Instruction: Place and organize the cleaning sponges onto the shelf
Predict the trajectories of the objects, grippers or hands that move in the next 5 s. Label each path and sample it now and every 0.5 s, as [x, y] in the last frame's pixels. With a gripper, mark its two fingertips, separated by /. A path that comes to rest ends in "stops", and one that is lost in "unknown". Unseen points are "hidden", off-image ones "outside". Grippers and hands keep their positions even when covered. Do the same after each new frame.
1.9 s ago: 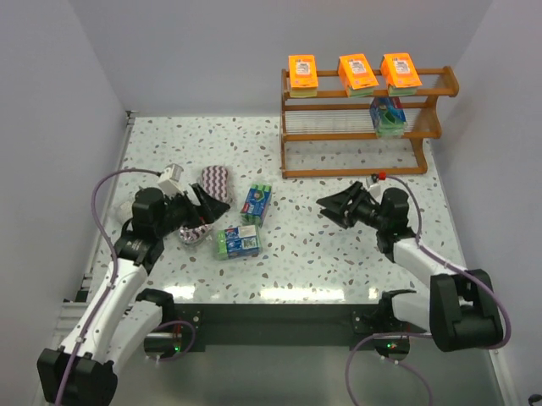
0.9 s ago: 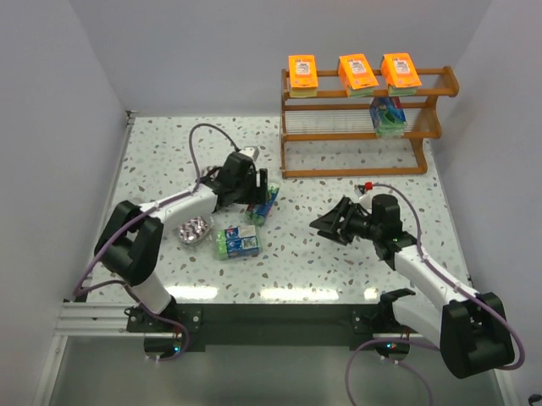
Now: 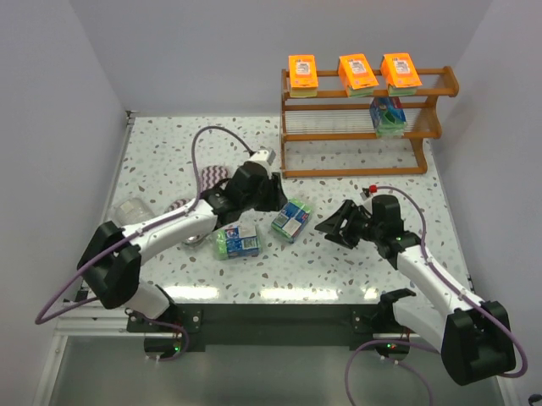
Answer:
blue and green sponge pack: [291, 219] [291, 219] [305, 225] [309, 227] [314, 215] [325, 184] [342, 130] [347, 122] [353, 118] stops
robot's left gripper: [273, 199]/[285, 200] [268, 214]/[268, 214] [303, 238]/[303, 238] [302, 241]/[302, 241] [293, 236]/[293, 236] [259, 202]/[259, 202] [239, 212]/[239, 212] [234, 213]/[234, 213] [234, 213]/[234, 213] [232, 215]/[234, 215] [217, 246]/[217, 246]
robot's right gripper: [316, 227]/[325, 235] [316, 227]/[325, 235] [319, 233]/[329, 243] [317, 233]/[328, 244] [317, 234]/[317, 234] [339, 194]/[339, 194] [351, 139]/[351, 140] [353, 133]/[353, 133] [357, 127]/[357, 127] [356, 115]/[356, 129] [341, 144]/[347, 158]

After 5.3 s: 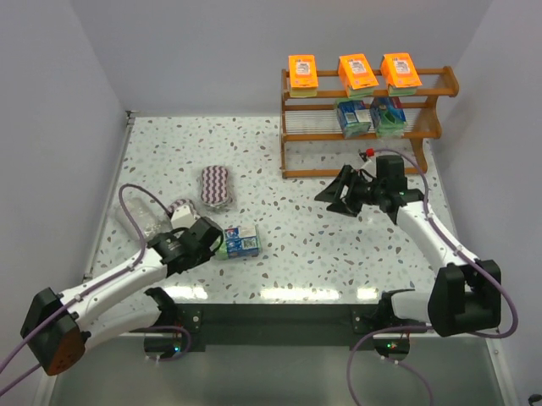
blue and green sponge pack: [239, 242] [255, 238] [269, 234] [274, 226] [286, 202] [316, 146] [312, 131] [309, 119] [306, 117] stops
robot's left gripper: [202, 252]/[202, 252] [223, 237]/[223, 237] [246, 228]/[246, 228] [247, 226]/[247, 226] [232, 209]/[232, 209] [210, 209]/[210, 209] [206, 213]/[206, 213] [206, 214]/[206, 214] [204, 218]/[204, 218] [199, 220]/[209, 216] [195, 199]/[200, 197]
robot's right gripper: [316, 198]/[327, 207] [297, 224]/[310, 228] [278, 233]/[292, 237] [283, 238]/[286, 240] [299, 215]/[299, 215] [327, 159]/[327, 159] [324, 140]/[324, 141] [313, 126]/[313, 126] [308, 122]/[309, 127] [307, 120]/[313, 138] [305, 159]/[316, 173]

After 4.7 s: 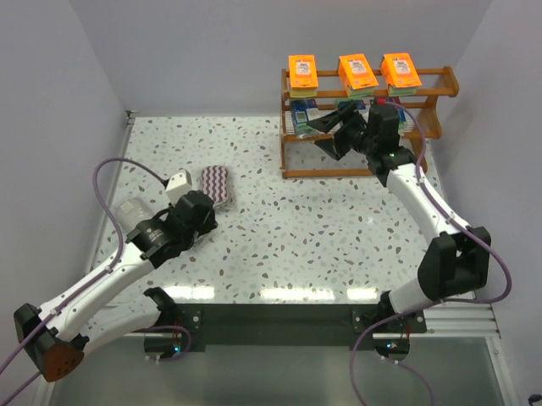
purple zigzag sponge pack: [216, 186] [216, 186] [226, 191] [259, 205] [280, 205] [279, 205] [281, 205] [293, 206] [331, 188] [360, 168] [372, 155]
robot's left gripper: [201, 218]/[211, 214] [191, 185]/[191, 185] [200, 175]/[200, 175] [238, 210]/[238, 210] [269, 220]/[269, 220] [261, 222]/[261, 222] [247, 224]/[247, 224] [228, 227]/[228, 227] [216, 231]/[216, 231] [219, 228]/[219, 228] [215, 225]/[215, 225]
robot's right gripper: [309, 124]/[316, 142] [306, 185]/[318, 195] [309, 209]/[323, 218] [309, 215]/[324, 223] [307, 225]/[323, 235] [299, 206]/[313, 216] [294, 210]/[303, 217] [302, 217]/[302, 217] [351, 200]/[351, 200] [373, 178]/[373, 178] [379, 167]/[379, 167]

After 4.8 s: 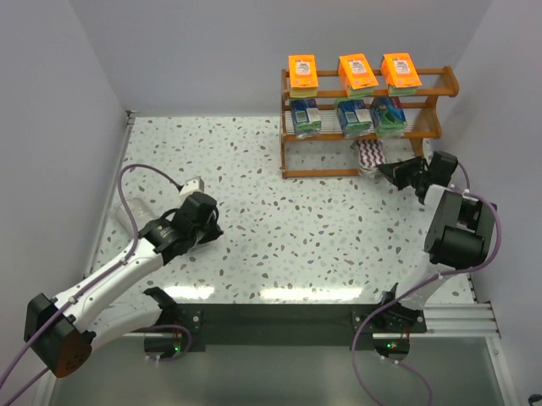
purple zigzag sponge pack: [370, 156] [376, 152] [378, 150] stops
purple zigzag sponge pack: [192, 227] [193, 226] [194, 225] [194, 225] [205, 221] [219, 213] [224, 209] [221, 208] [233, 211] [282, 196] [327, 180]
robot's left gripper: [217, 228]/[217, 228] [204, 220]/[204, 220] [196, 219]/[196, 219] [174, 221]/[174, 221] [183, 235]/[183, 235] [208, 229]/[208, 229] [216, 224]/[216, 224] [204, 222]/[204, 222] [197, 224]/[197, 224] [194, 219]/[194, 219] [196, 218]/[196, 218]
robot's right gripper: [379, 167]/[379, 167] [383, 163]/[383, 163] [385, 151]/[387, 170] [369, 166]/[375, 186] [330, 204]/[342, 220] [289, 220]/[305, 232] [247, 206]/[264, 215] [238, 209]/[248, 213] [250, 217]/[250, 217] [300, 208]/[300, 208] [343, 192]/[343, 192]

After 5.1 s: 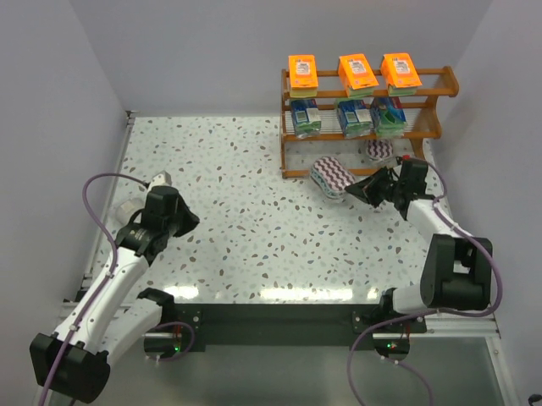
purple zigzag sponge pack: [333, 178] [340, 158] [345, 154] [349, 151] stops
silver sponge pack in clear wrap: [136, 217] [136, 217] [136, 217] [136, 217] [138, 218] [148, 220] [173, 210] [223, 213] [259, 224] [270, 230] [270, 231]
robot's left gripper: [196, 218]/[196, 218] [196, 219]/[196, 219] [194, 219]/[194, 219] [185, 221]/[186, 220] [147, 231]/[164, 216] [117, 242]/[129, 225] [144, 220]/[151, 213] [211, 217]/[215, 213] [249, 230]/[252, 227] [261, 238]/[263, 236] [264, 241]/[266, 240]
robot's right gripper: [346, 188]/[346, 189] [350, 169]/[350, 169] [351, 165]/[351, 165] [352, 154]/[353, 163] [344, 161]/[349, 177] [314, 205]/[325, 218] [309, 217]/[322, 227] [293, 224]/[307, 232] [273, 232]/[288, 242] [277, 235]/[290, 245] [281, 241]/[286, 245]

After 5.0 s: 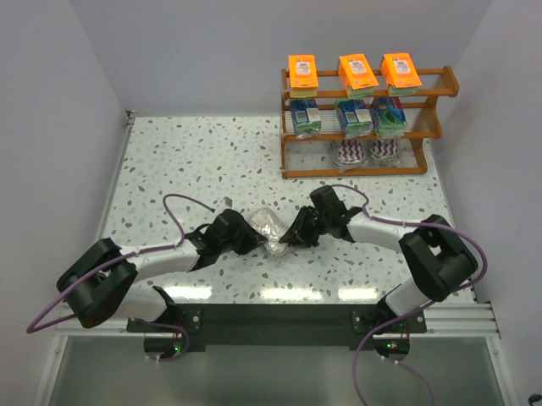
silver sponge pack in clear wrap: [270, 231] [270, 228] [319, 198] [315, 176] [310, 161] [308, 159] stops
robot's left gripper: [264, 241]/[266, 240] [235, 230]/[238, 227] [208, 219]/[214, 214] [206, 224]/[211, 219] [207, 225]/[212, 221] [206, 229]/[212, 224] [202, 231]/[214, 221] [200, 231]/[214, 219] [198, 236]/[222, 220] [195, 200]/[224, 191] [193, 173]/[225, 169]
robot's right gripper: [281, 241]/[285, 244] [284, 236]/[285, 236] [326, 205]/[326, 206] [322, 182]/[322, 183] [315, 162]/[316, 163] [308, 151]/[310, 160] [309, 152]/[312, 169] [310, 147]/[313, 165] [312, 173]/[321, 195] [323, 231]/[341, 245] [329, 251]/[350, 263]

